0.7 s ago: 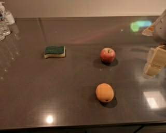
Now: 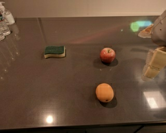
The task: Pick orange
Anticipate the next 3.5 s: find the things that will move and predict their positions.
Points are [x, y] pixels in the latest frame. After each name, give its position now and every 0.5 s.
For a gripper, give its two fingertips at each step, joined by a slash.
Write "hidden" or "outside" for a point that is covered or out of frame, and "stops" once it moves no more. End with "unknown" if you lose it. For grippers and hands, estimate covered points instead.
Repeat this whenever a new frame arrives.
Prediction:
orange: [105, 93] [105, 93] [105, 93] [105, 93] [105, 94] [105, 95] [106, 92] [106, 88]
robot gripper: [139, 36]/[144, 79] [124, 44]/[136, 90] [112, 55]/[129, 101] [104, 66]/[122, 109] [101, 75]/[116, 109] [98, 84]/[109, 108] [98, 84]/[107, 105] [99, 80]/[107, 99]

